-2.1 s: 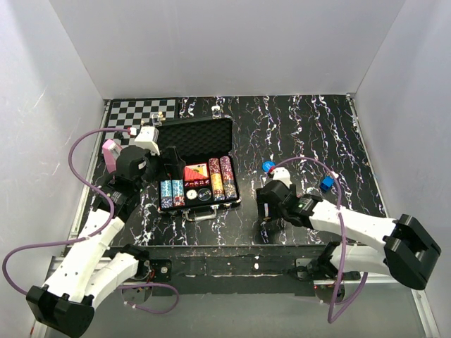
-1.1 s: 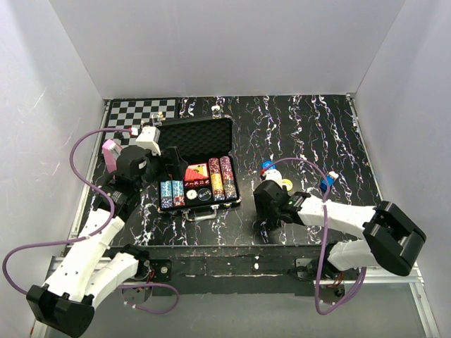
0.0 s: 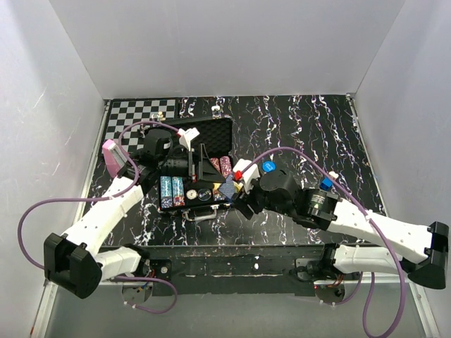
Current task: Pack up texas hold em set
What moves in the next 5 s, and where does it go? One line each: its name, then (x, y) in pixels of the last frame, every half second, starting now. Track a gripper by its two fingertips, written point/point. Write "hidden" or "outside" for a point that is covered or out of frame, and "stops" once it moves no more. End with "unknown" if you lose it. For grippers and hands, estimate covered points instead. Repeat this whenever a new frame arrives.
blue card deck: (228, 188) (223, 190) (222, 187) (199, 189) (191, 192) (193, 192) (195, 192) stops
robot's left gripper: (214, 186)/(226, 180) (221, 190)/(228, 187) (222, 187)/(224, 187) (192, 185)/(195, 183) (184, 190)/(187, 188) (187, 189)/(190, 186) (191, 192)/(194, 189) (195, 192)/(198, 189) (196, 191)/(200, 189) (192, 196)/(202, 191) (179, 193)/(200, 186)
robot's right gripper: (233, 203)/(244, 186) (227, 204)/(237, 186) (226, 202)/(238, 182) (237, 182)/(257, 169) (237, 184)/(256, 176) (240, 186)/(259, 179) (240, 186)/(259, 179) (242, 186)/(261, 178) stops

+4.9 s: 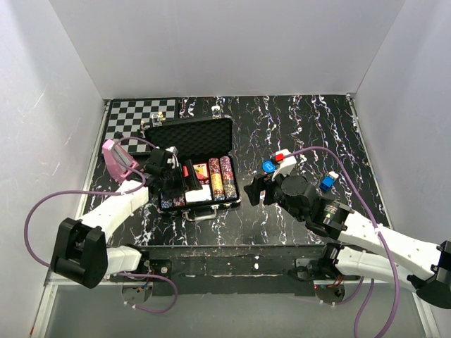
robot's left gripper: (181, 195)/(201, 187) (176, 190)/(199, 184) (182, 192)/(204, 187) (186, 194)/(208, 189) (185, 178)/(208, 175) (195, 191)/(218, 188) (201, 189)/(224, 188) (192, 166)/(216, 166) (151, 161)/(178, 161) (146, 159)/(174, 159) (146, 159)/(174, 159)
robot's right gripper: (245, 186)/(264, 179) (245, 187)/(264, 180) (245, 187)/(264, 180) (245, 187)/(264, 180) (247, 186)/(266, 179) (250, 186)/(270, 181) (252, 185)/(272, 180) (271, 176)/(293, 176) (285, 181)/(305, 185) (277, 187)/(295, 188) (278, 186)/(295, 187)

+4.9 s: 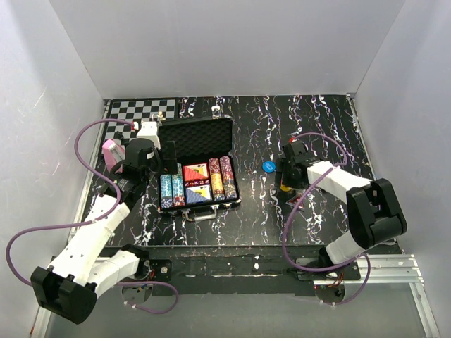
yellow round button: (286, 185) (286, 185) hidden hidden (300, 153) stops
robot's right gripper: (278, 185)/(295, 187) (279, 185)/(295, 186) (281, 185)/(291, 186) (279, 183)/(293, 184) (289, 141)/(309, 146) (292, 146)/(311, 150) (292, 153)/(310, 157) (294, 153)/(308, 156) (294, 153)/(305, 155) (292, 160)/(302, 161) (293, 146)/(308, 148)

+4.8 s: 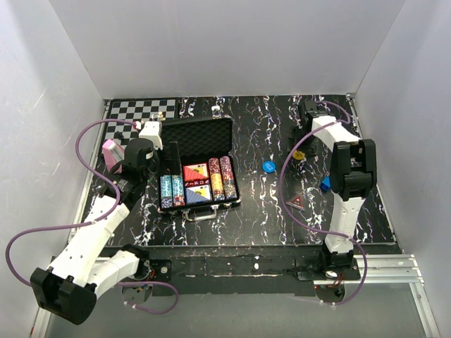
yellow round button: (299, 154) (299, 154) (299, 154) (299, 154) (297, 155) (294, 158) (283, 171) (265, 176) (244, 178) (216, 181) (207, 190)
robot's right gripper: (291, 156)/(307, 158) (293, 152)/(309, 153) (293, 153)/(309, 154) (292, 155)/(306, 155) (291, 156)/(302, 156) (288, 158)/(299, 159) (278, 173)/(289, 173) (262, 180)/(274, 179) (239, 180)/(250, 177) (208, 183)/(219, 178) (201, 193)/(212, 188)

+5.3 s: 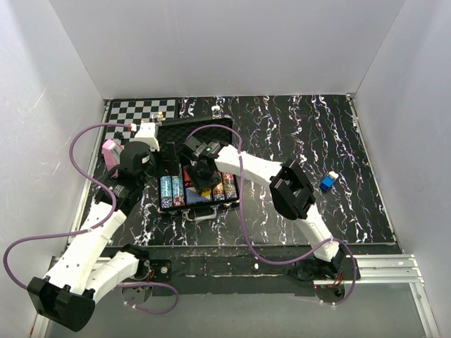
yellow round button: (206, 192) (204, 189) (203, 179) (202, 175) (202, 174) (206, 173) (206, 173) (206, 172) (206, 172) hidden hidden
robot's left gripper: (151, 159)/(178, 159) (151, 159)/(178, 159) (151, 159)/(178, 159) (151, 159)/(178, 159) (151, 159)/(178, 159) (143, 158)/(171, 156) (146, 159)/(174, 158) (148, 159)/(175, 158) (172, 163)/(197, 163) (204, 171)/(227, 171) (217, 168)/(239, 170)
robot's right gripper: (200, 194)/(211, 189) (199, 191)/(210, 186) (199, 180)/(209, 176) (197, 177)/(209, 172) (191, 177)/(209, 170) (195, 179)/(213, 170) (195, 180)/(214, 170) (204, 172)/(225, 163) (233, 155)/(255, 149) (263, 161)/(286, 160) (263, 164)/(285, 164)

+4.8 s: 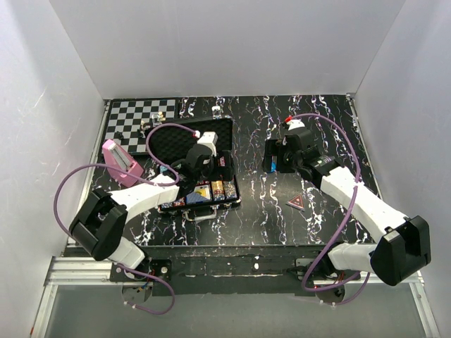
blue round button: (268, 166) (268, 166) (268, 166) (268, 166) (268, 166) (268, 167) (268, 168) (268, 168) (270, 168) (258, 169) (233, 170)
robot's left gripper: (212, 169)/(234, 170) (214, 168)/(237, 171) (213, 169)/(235, 172) (210, 170)/(233, 174) (203, 150)/(228, 156) (171, 157)/(196, 159) (170, 157)/(195, 160) (169, 157)/(195, 160) (172, 159)/(197, 161) (175, 168)/(199, 168) (150, 162)/(176, 160)
robot's right gripper: (263, 164)/(286, 163) (263, 164)/(285, 164) (263, 165)/(285, 165) (263, 166)/(285, 166) (264, 167)/(285, 167) (261, 169)/(277, 168) (262, 167)/(277, 167) (263, 167)/(275, 167) (264, 167)/(275, 167) (253, 168)/(264, 166) (226, 173)/(237, 169)

